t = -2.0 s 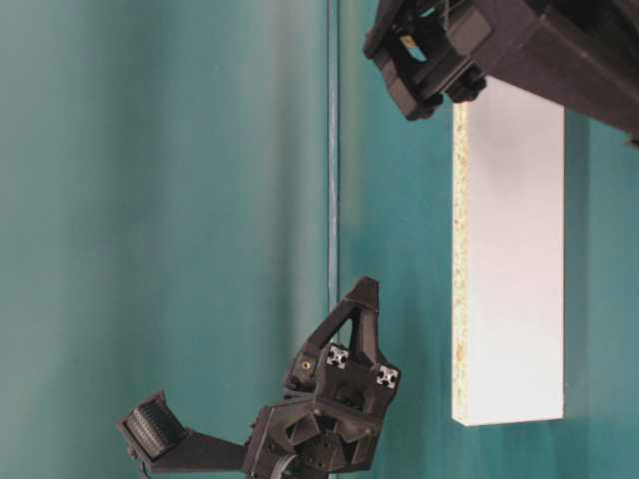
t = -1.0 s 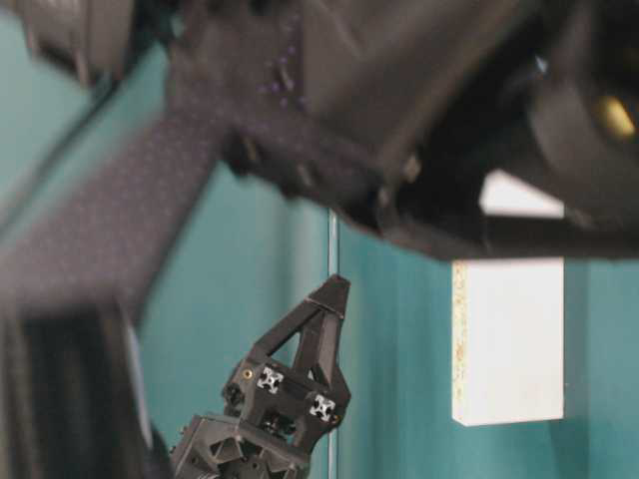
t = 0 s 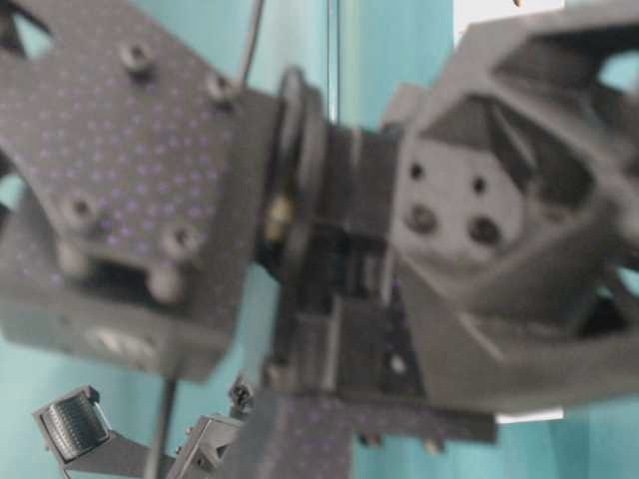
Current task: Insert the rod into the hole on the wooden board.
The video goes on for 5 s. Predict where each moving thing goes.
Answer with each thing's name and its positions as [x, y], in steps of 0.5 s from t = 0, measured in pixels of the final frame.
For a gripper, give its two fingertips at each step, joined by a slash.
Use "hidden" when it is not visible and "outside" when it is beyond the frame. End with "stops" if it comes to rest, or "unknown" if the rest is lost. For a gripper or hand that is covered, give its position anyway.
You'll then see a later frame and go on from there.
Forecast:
small wooden rod: hidden hidden hidden hidden hidden [633, 435] [496, 368] [321, 283] [267, 182] [260, 125] [267, 114]
left gripper: [349, 285]/[342, 282] [356, 290]/[348, 287] [372, 296]/[361, 295] [373, 299]/[361, 298] [375, 299]/[363, 298] [387, 300]/[370, 301] [399, 300]/[375, 305] [411, 299]/[379, 308] [396, 324]/[363, 326] [397, 347]/[361, 342] [433, 353]/[388, 347]
right gripper: outside outside outside outside outside outside outside [277, 293]/[269, 295] [255, 204]/[245, 208] [245, 140]/[233, 145] [254, 127]/[242, 133]

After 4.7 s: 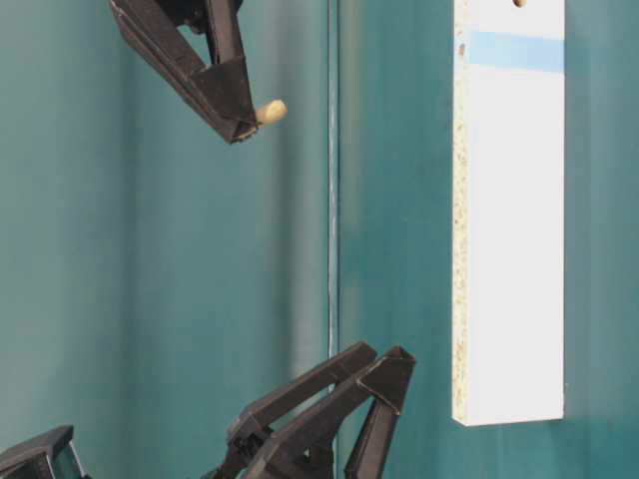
small wooden rod: [261, 118] [272, 111] [283, 103] [294, 96] [305, 90] [318, 84] [342, 70] [368, 52] [371, 54] [408, 60] [420, 58]
white board with blue stripe: [509, 205] [509, 205] [509, 205] [508, 205] [506, 205] [507, 202] [508, 199] [510, 202] [512, 205] [516, 214] [516, 216]
left gripper: [406, 353]/[368, 346] [455, 353]/[405, 348] [504, 353]/[441, 349] [539, 352]/[469, 351] [530, 350]/[476, 353] [530, 348]/[487, 351] [534, 346]/[490, 349] [537, 349]/[493, 352] [540, 353]/[496, 355] [545, 364]/[500, 364] [546, 366]/[500, 366]
right gripper: [248, 131]/[236, 137] [259, 124]/[247, 130] [270, 117]/[258, 123] [282, 110]/[269, 116] [293, 104]/[280, 110] [307, 98]/[294, 105] [330, 84]/[318, 91] [357, 67]/[344, 74] [360, 65]/[346, 73] [398, 70]/[384, 78] [410, 67]/[393, 75]

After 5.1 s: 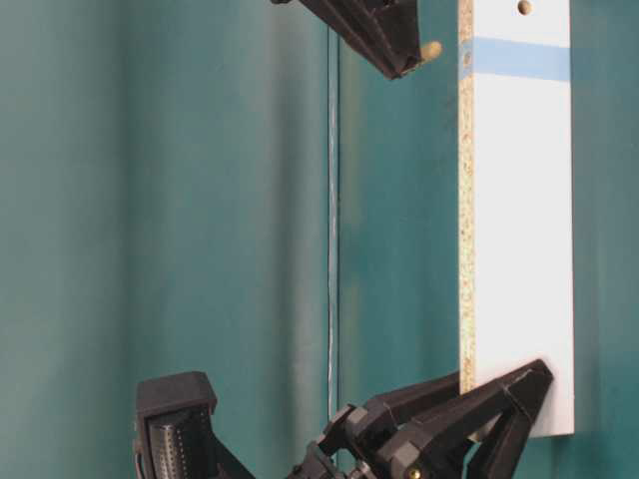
small wooden rod: [421, 57] [441, 66] [448, 67] [451, 65] [450, 55] [448, 45] [443, 57] [445, 64] [449, 66] [451, 66] [454, 53]
right gripper: [411, 66]/[394, 74] [431, 75]/[413, 84] [441, 76]/[423, 85] [445, 73]/[427, 83] [442, 58]/[424, 68] [439, 43]/[420, 53] [434, 59]/[417, 69] [438, 67]/[420, 78] [444, 70]/[425, 81] [446, 72]/[427, 84] [450, 50]/[431, 61]

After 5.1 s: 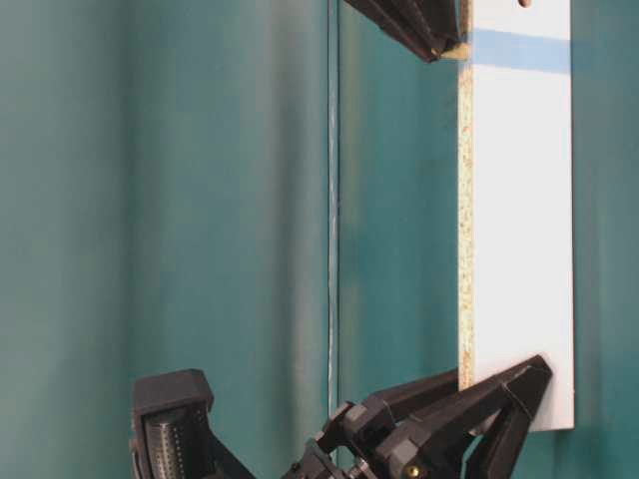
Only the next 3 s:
small wooden rod: [454, 51] [463, 55] [463, 56] [472, 53] [475, 53] [468, 58] [462, 64]
left gripper: [545, 362]/[499, 362] [547, 364]/[500, 363] [546, 365]/[499, 365] [558, 375]/[491, 364] [557, 388]/[480, 369] [534, 407]/[465, 383] [510, 426]/[450, 397]
right gripper: [451, 47]/[431, 58] [465, 51]/[446, 64] [466, 53]/[447, 66] [480, 52]/[438, 79] [471, 43]/[414, 76] [424, 24]/[367, 44] [377, 4]/[321, 12]

